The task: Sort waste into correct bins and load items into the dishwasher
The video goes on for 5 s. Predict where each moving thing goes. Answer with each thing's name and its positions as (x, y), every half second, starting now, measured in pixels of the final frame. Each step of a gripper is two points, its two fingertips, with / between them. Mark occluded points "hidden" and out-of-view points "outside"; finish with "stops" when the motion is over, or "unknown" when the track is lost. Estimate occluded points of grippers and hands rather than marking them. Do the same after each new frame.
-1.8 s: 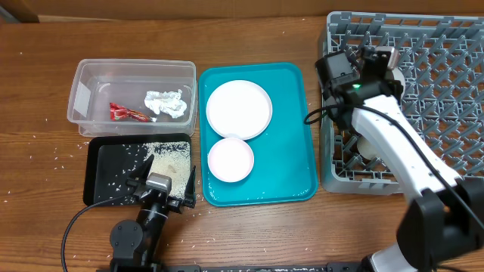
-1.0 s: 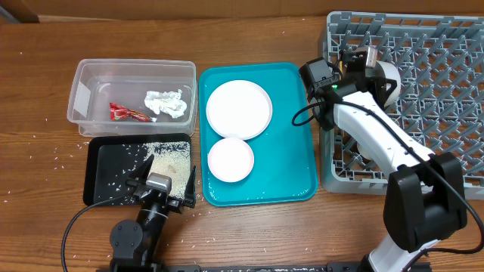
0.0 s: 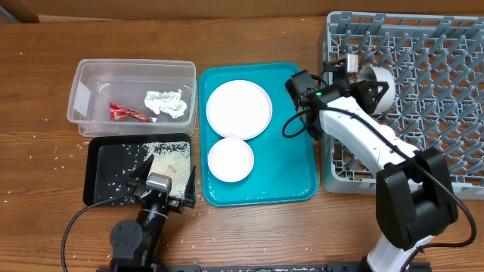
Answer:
white bowl: (376, 89) (374, 93) (369, 98) (355, 107) (349, 105) (349, 105) (349, 105) (349, 105) (349, 105) (349, 105) hidden
small pink bowl: (231, 159) (231, 159) (231, 159) (231, 159) (231, 159) (231, 159) (231, 159) (243, 158) (272, 73) (384, 25) (374, 36)
robot's right gripper: (388, 89)/(388, 89) (393, 92)/(394, 92) (379, 96)/(379, 96) (347, 101)/(354, 97) (274, 119)/(297, 111) (246, 151)/(263, 149) (253, 165)/(261, 165) (259, 164)/(259, 164) (305, 79)/(305, 79) (397, 33)/(397, 33) (393, 48)/(393, 48)

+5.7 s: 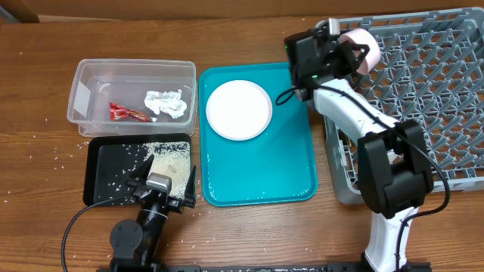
small pink bowl: (360, 51) (342, 72) (340, 71) (340, 71) (340, 71) hidden (339, 71) stops
pale pink plate: (239, 110) (239, 110) (239, 110) (239, 110) (231, 124) (276, 69) (405, 35) (409, 49) hidden (363, 88) (363, 88)
robot's right gripper: (365, 53)/(366, 53) (330, 61)/(346, 51) (279, 76)/(300, 61) (264, 107)/(286, 106) (265, 125)/(266, 125) (314, 75)/(315, 75) (430, 54)/(430, 54) (425, 65)/(425, 65) (398, 64)/(411, 64) (347, 75)/(378, 74) (291, 108)/(332, 101)

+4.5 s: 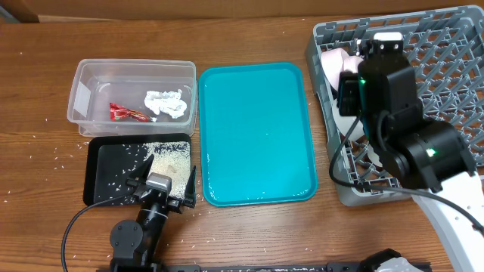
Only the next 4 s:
robot's right gripper: (345, 77)/(375, 76) (289, 109)/(329, 102) (268, 128)/(305, 112) (265, 132)/(301, 114) (265, 131)/(300, 111) (317, 128)/(360, 100) (340, 155)/(382, 139) (330, 165)/(369, 150) (328, 164)/(367, 149)

